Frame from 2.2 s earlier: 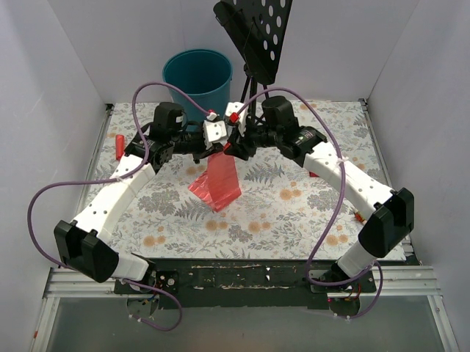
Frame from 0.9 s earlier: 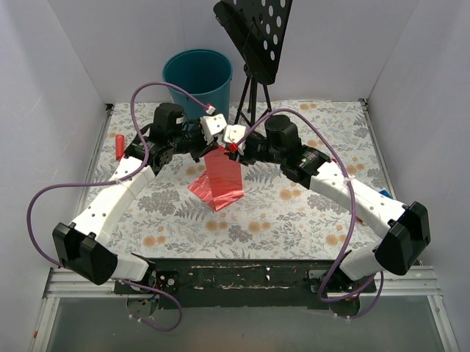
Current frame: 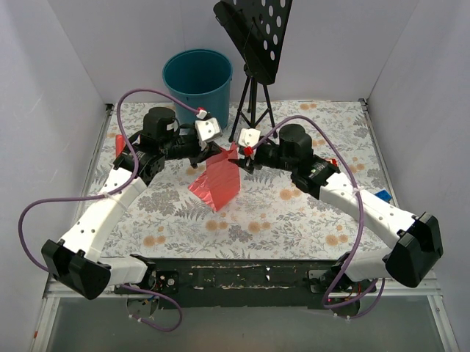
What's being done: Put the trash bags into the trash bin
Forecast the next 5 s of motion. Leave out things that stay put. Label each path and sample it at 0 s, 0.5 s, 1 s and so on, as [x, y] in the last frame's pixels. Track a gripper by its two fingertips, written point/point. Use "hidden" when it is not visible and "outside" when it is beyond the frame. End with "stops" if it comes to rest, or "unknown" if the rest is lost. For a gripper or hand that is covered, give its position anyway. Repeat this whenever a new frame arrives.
robot's left gripper: [222, 150]/[222, 152] [221, 148]/[221, 149] [226, 145]/[226, 147] [226, 144]/[227, 146] [230, 153]/[230, 155] [232, 154]/[232, 156] [231, 152]/[231, 154] [236, 139]/[236, 141] [236, 146]/[236, 148] [235, 138]/[235, 140] [240, 153]/[240, 155]
robot's right gripper: [228, 159]/[232, 143] [230, 159]/[233, 144] [219, 151]/[219, 151] [218, 154]/[218, 154] [224, 151]/[224, 151] [227, 152]/[227, 152] [229, 150]/[229, 150] [228, 152]/[228, 152] [236, 146]/[236, 146] [231, 152]/[231, 152] [233, 146]/[233, 146]

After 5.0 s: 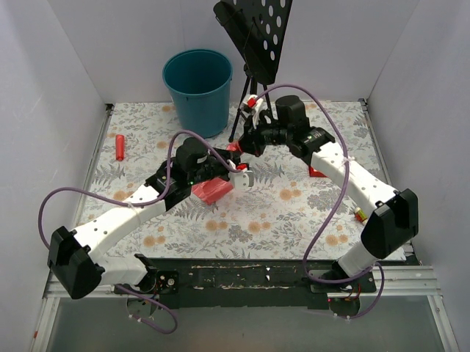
unrolled red trash bag: [218, 177] [218, 174] [219, 173] [220, 174] [218, 173] [221, 171] [222, 170] [222, 169] [223, 165] stops
robot's left gripper: [240, 152]/[241, 154] [239, 138]/[239, 140] [237, 141]/[237, 143] [241, 141]/[241, 143] [238, 144]/[238, 145] [230, 140]/[231, 142] [230, 147]/[230, 148] [231, 144]/[232, 146] [217, 127]/[223, 141] [227, 152]/[228, 154] [230, 144]/[236, 155]
robot's right gripper: [233, 147]/[233, 147] [237, 155]/[237, 155] [231, 150]/[231, 150] [238, 146]/[238, 146] [238, 146]/[238, 146] [242, 160]/[245, 150] [241, 140]/[243, 129] [230, 151]/[230, 145] [236, 141]/[236, 141] stops

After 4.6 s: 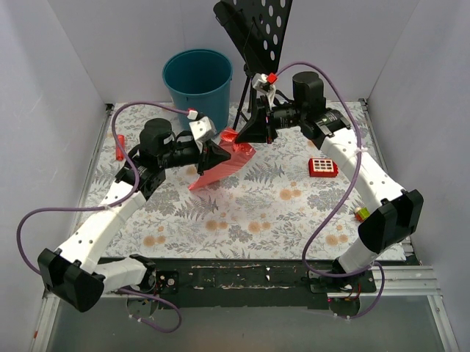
unrolled red trash bag: [225, 161] [224, 163] [223, 164] [223, 166] [225, 167] [223, 169] [221, 174] [220, 177] stops
robot's left gripper: [231, 156]/[232, 157] [231, 143]/[236, 154] [237, 148]/[238, 151] [235, 149]/[236, 151] [235, 150]/[236, 151] [235, 153]/[235, 155] [235, 154]/[235, 156] [233, 158]/[233, 160] [233, 157]/[233, 159] [230, 156]/[231, 158] [228, 158]/[229, 159]
robot's right gripper: [234, 139]/[234, 139] [233, 142]/[233, 142] [233, 150]/[233, 150] [240, 139]/[240, 139] [253, 126]/[253, 126] [243, 146]/[246, 135] [233, 155]/[233, 145] [231, 156]/[229, 144] [229, 154]/[228, 145] [230, 149]/[230, 149] [236, 146]/[237, 137]

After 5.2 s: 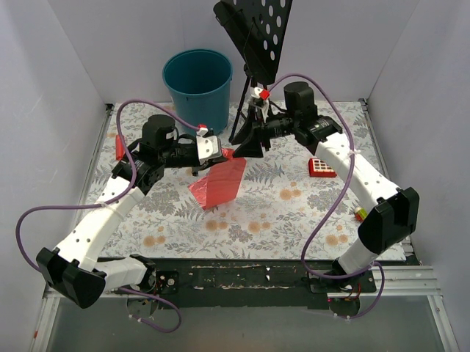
robot's right gripper: [232, 154]/[231, 143] [226, 156]/[226, 156] [238, 140]/[238, 140] [229, 153]/[228, 144] [224, 157]/[224, 157] [232, 144]/[232, 144] [228, 152]/[227, 144] [227, 156]/[226, 149] [233, 156]/[234, 148] [232, 161]/[232, 154] [228, 160]/[228, 159]

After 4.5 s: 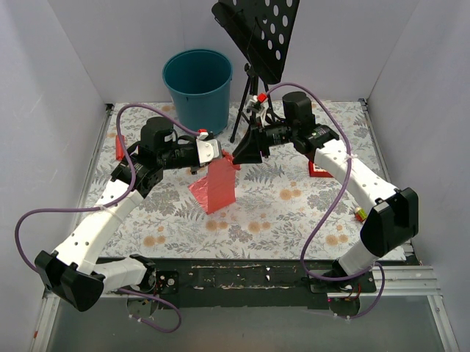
robot's left gripper: [225, 155]/[226, 156] [225, 155]/[226, 157] [223, 156]/[223, 158] [224, 157]/[224, 159] [225, 159]/[225, 161] [225, 158]/[226, 160] [224, 158]/[224, 160] [224, 159]/[224, 161] [225, 158]/[225, 160] [226, 155]/[228, 160] [236, 154]/[237, 157]
robot's right gripper: [231, 161]/[231, 155] [228, 160]/[228, 160] [241, 145]/[241, 145] [237, 155]/[240, 143] [230, 160]/[231, 148] [230, 154]/[230, 154] [237, 145]/[237, 145] [235, 149]/[239, 138] [229, 157]/[231, 147] [229, 153]/[229, 153] [234, 156]/[234, 156]

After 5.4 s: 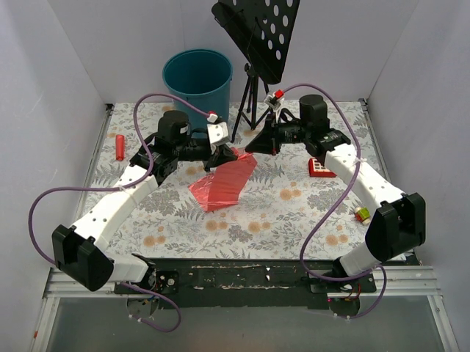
unrolled red trash bag: [225, 180] [230, 178] [227, 179] [225, 179] [224, 180] [226, 180] [226, 180] [223, 181] [232, 170] [237, 162] [236, 165]
robot's left gripper: [238, 157]/[238, 159] [237, 158]/[238, 159] [236, 155]/[236, 157] [240, 153]/[241, 155] [239, 155]/[240, 157] [238, 156]/[239, 158] [239, 156]/[240, 158] [240, 153]/[241, 154] [236, 153]/[237, 156] [242, 130]/[254, 153] [254, 127]/[262, 142]
robot's right gripper: [245, 148]/[245, 148] [256, 140]/[256, 140] [252, 149]/[261, 136] [241, 157]/[249, 144] [238, 157]/[244, 145] [240, 155]/[245, 146] [240, 152]/[245, 143] [239, 151]/[245, 145] [263, 134]/[263, 134] [268, 136]/[268, 136] [261, 135]/[261, 135]

